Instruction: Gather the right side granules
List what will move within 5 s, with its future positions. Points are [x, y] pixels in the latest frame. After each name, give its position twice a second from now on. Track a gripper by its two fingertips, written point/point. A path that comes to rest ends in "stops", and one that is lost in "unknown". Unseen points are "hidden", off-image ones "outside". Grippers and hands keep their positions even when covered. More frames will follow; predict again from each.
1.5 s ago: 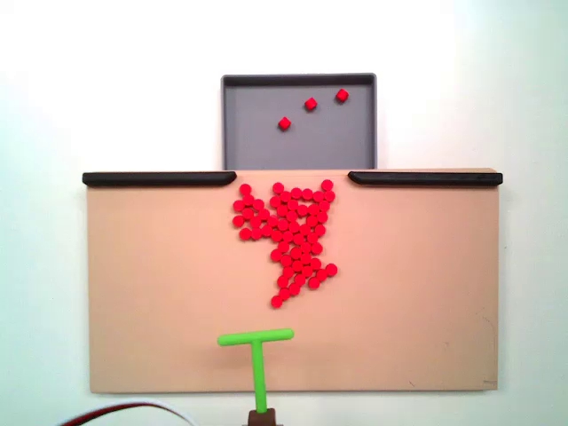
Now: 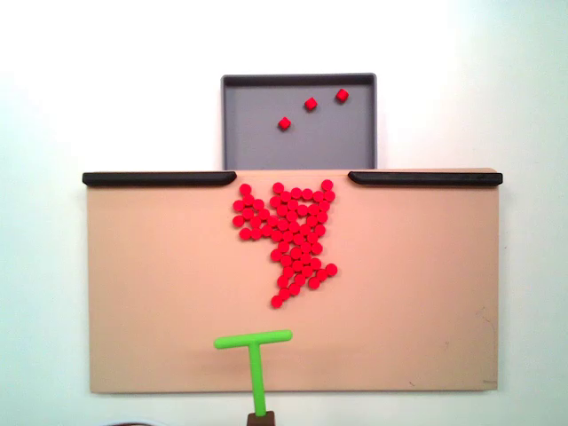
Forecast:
green T-shaped pusher with brown handle: [258, 393] [258, 393] [272, 396] [306, 402] [341, 409] [395, 384] [413, 357] [407, 329] [401, 301] [386, 291] [365, 286]
black robot gripper: outside outside outside outside outside [441, 404]/[455, 372] [437, 386]/[451, 354] [431, 357]/[443, 325] [425, 327]/[436, 295] [412, 317]/[421, 286] [391, 311]/[398, 280]

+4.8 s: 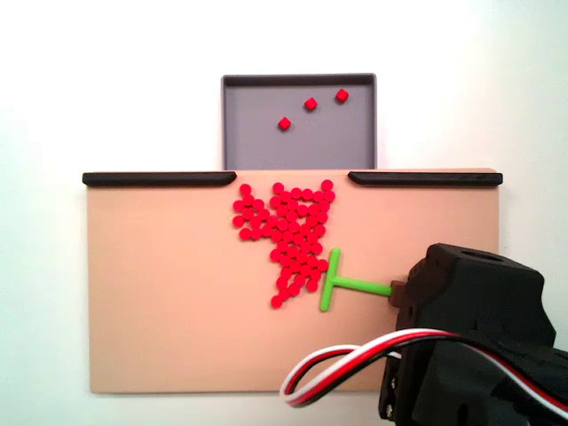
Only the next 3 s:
green T-shaped pusher with brown handle: [376, 288] [353, 284] [392, 296] [358, 315] [319, 337] [274, 360] [281, 357]
black robot gripper: [402, 314]/[411, 283] [379, 308]/[386, 277] [417, 321]/[428, 289] [364, 346]/[389, 327] [308, 372]/[345, 365] [256, 397]/[294, 397] [262, 395]/[301, 395]

